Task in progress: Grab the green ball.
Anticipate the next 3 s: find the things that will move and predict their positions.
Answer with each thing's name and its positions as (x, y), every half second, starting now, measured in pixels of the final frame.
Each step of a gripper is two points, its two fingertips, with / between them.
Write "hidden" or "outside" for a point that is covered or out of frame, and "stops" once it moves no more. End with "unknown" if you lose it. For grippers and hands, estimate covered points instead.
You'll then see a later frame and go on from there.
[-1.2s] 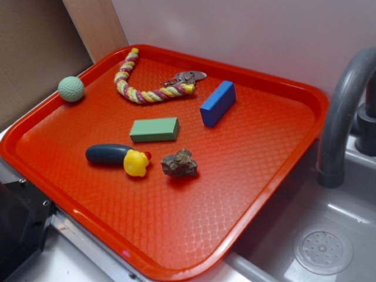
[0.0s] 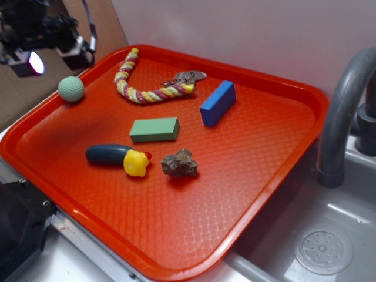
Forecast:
green dimpled ball: (71, 89) (73, 89) (74, 88) (74, 87) (74, 88) (73, 88) (68, 62)
black robot gripper: (34, 70)/(75, 65) (53, 86)/(92, 83) (61, 87)/(97, 88) (62, 86)/(92, 88) (62, 86)/(85, 89) (62, 86)/(81, 89) (51, 58)/(70, 62)

